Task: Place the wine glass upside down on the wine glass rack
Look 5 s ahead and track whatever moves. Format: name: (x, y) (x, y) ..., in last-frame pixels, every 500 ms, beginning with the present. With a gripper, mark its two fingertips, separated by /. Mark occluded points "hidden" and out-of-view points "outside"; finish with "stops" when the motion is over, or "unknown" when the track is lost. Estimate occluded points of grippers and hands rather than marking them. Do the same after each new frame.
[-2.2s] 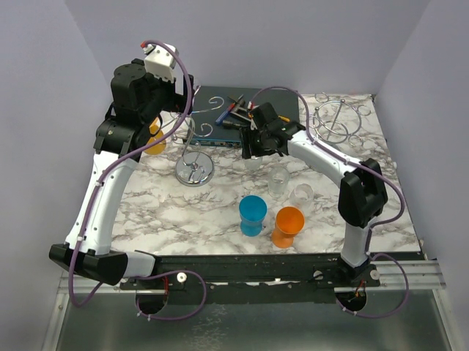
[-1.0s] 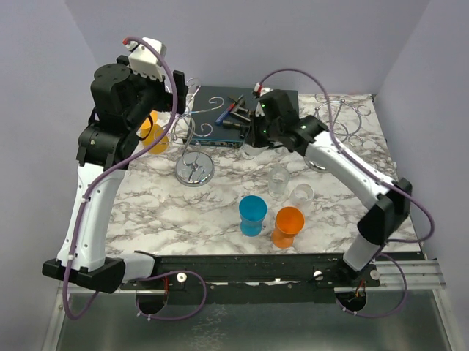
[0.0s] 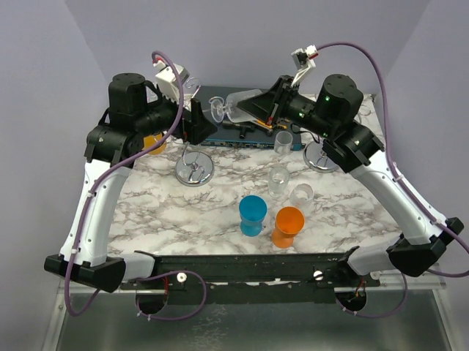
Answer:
clear wine glass: (237, 106) (228, 106) (221, 103) (215, 107) (210, 121) (204, 143) (207, 148) (205, 149) (201, 151) (191, 153) (188, 151)
robot's left gripper: (195, 116)/(217, 127) (201, 110)/(216, 119) (204, 108)/(205, 109) (196, 98)/(198, 100) (190, 101)/(191, 103) (196, 121)/(197, 124) (199, 129)/(199, 131) (199, 133)/(199, 136) (179, 122)/(191, 156) (160, 114)/(183, 150) (154, 106)/(181, 137)
robot's right gripper: (239, 104)/(240, 103) (230, 105)/(230, 105) (219, 106)/(220, 105) (215, 116)/(223, 116) (231, 126)/(243, 122) (211, 161)/(221, 142) (206, 171)/(214, 151) (203, 171)/(207, 155) (198, 172)/(206, 160) (183, 172)/(194, 160) (179, 165)/(193, 152)

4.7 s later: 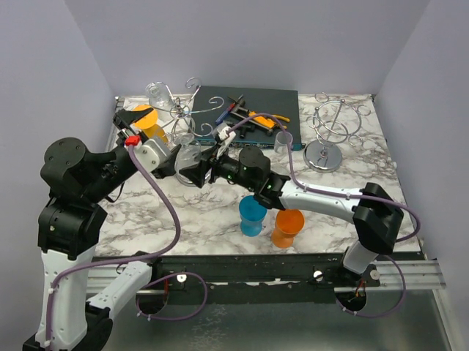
clear wine glass: (188, 154) (188, 151) (190, 155) (191, 165) (189, 170) (188, 173) (188, 173) (188, 170) (187, 172) (187, 169) (185, 162)
robot's left gripper: (155, 109)/(181, 143) (154, 106)/(182, 136) (164, 118)/(187, 149) (176, 153)/(182, 178) (181, 160)/(182, 170) (181, 164)/(181, 164) (181, 162)/(181, 162) (180, 160)/(180, 160) (180, 158)/(180, 158) (175, 142)/(183, 165) (160, 113)/(181, 148)
robot's right gripper: (181, 170)/(193, 157) (179, 163)/(194, 150) (176, 169)/(190, 155) (184, 181)/(196, 165) (180, 192)/(189, 175) (178, 192)/(186, 176) (179, 190)/(189, 171) (178, 190)/(190, 170) (179, 189)/(188, 175) (182, 187)/(193, 172) (179, 173)/(191, 158)

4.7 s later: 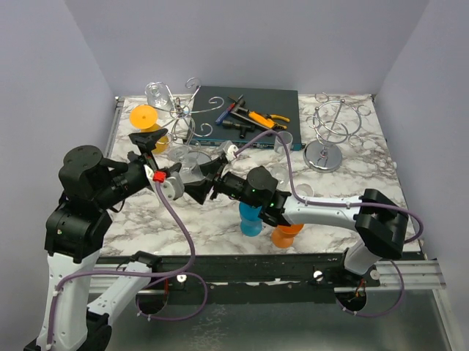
clear wine glass: (186, 166) (185, 159) (184, 152) (181, 149) (180, 147) (177, 146) (174, 144) (173, 145) stops
robot's left gripper: (169, 131)/(182, 163) (154, 103)/(179, 136) (153, 95)/(181, 121) (163, 93)/(189, 113) (161, 90)/(188, 108) (162, 94)/(188, 108) (168, 100)/(186, 110) stops
robot's right gripper: (181, 183)/(192, 168) (180, 170)/(192, 155) (177, 166)/(189, 153) (175, 162)/(187, 149) (173, 159)/(185, 147) (169, 159)/(181, 146) (167, 158)/(178, 145) (165, 161)/(175, 147) (161, 162)/(171, 147) (160, 163)/(171, 148) (166, 160)/(178, 146)

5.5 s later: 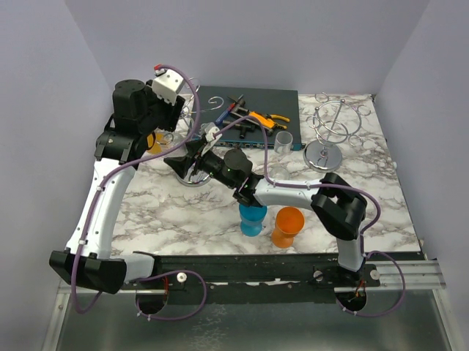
robot's left gripper: (166, 103)/(180, 111) (177, 108)/(185, 112) (177, 108)/(183, 112) (177, 109)/(182, 112) (176, 107)/(182, 110) (175, 104)/(181, 108) (175, 103)/(181, 106) (168, 96)/(185, 105) (174, 107)/(181, 111) stops
robot's right gripper: (165, 159)/(178, 146) (163, 160)/(175, 147) (159, 162)/(171, 148) (158, 168)/(170, 153) (164, 168)/(177, 153) (168, 170)/(186, 151) (188, 154)/(207, 137) (224, 93)/(245, 89) (217, 99)/(225, 97) (221, 100)/(222, 100) (215, 112)/(215, 112)

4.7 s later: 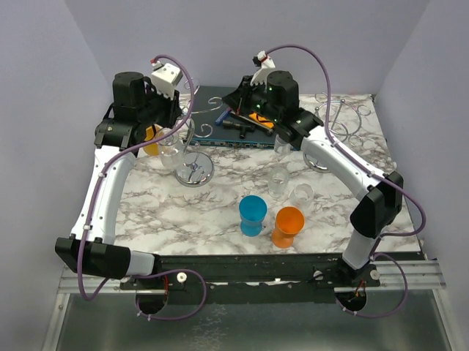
clear wine glass: (171, 148) (171, 148) (171, 148) (171, 148) (171, 148) (170, 148) (165, 146) (148, 135) (147, 133) stops
yellow wine glass: (149, 131) (149, 131) (149, 131) (149, 131) (149, 131) (150, 130) (151, 124) (156, 109) hidden (156, 108) (156, 108)
robot's left gripper: (175, 108)/(180, 110) (174, 106)/(179, 109) (163, 88)/(178, 95) (171, 106)/(179, 109) (176, 117)/(182, 121) (175, 116)/(179, 119) (173, 115)/(177, 118) (167, 110)/(171, 113) (163, 108)/(174, 114) (157, 105)/(173, 115) (147, 98)/(174, 111)
robot's right gripper: (222, 100)/(222, 100) (211, 122)/(213, 121) (213, 101)/(226, 97) (213, 89)/(225, 87) (213, 99)/(218, 98) (219, 98)/(219, 98) (220, 102)/(220, 102) (215, 116)/(215, 116) (212, 113)/(215, 113) (217, 115)/(238, 110) (232, 160)/(253, 151)

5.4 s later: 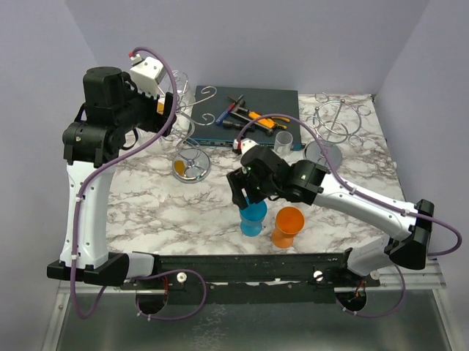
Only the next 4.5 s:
blue wine glass: (252, 215) (252, 215) (233, 177) (224, 155) (218, 139) (208, 143) (201, 166) (196, 171) (195, 169) (196, 166)
robot's left gripper: (149, 105)/(176, 117) (151, 106)/(177, 117) (156, 109)/(181, 121) (174, 127)/(193, 143) (183, 133)/(193, 140) (179, 124)/(179, 124) (177, 134)/(178, 136) (182, 140)/(183, 141) (182, 140)/(182, 142) (183, 137)/(184, 138)
robot's right gripper: (233, 201)/(251, 190) (241, 221)/(247, 217) (227, 183)/(227, 183) (225, 147)/(225, 147) (216, 140)/(217, 140) (215, 174)/(234, 153) (216, 193)/(231, 170) (201, 208)/(212, 181) (193, 197)/(208, 174) (192, 197)/(206, 171)

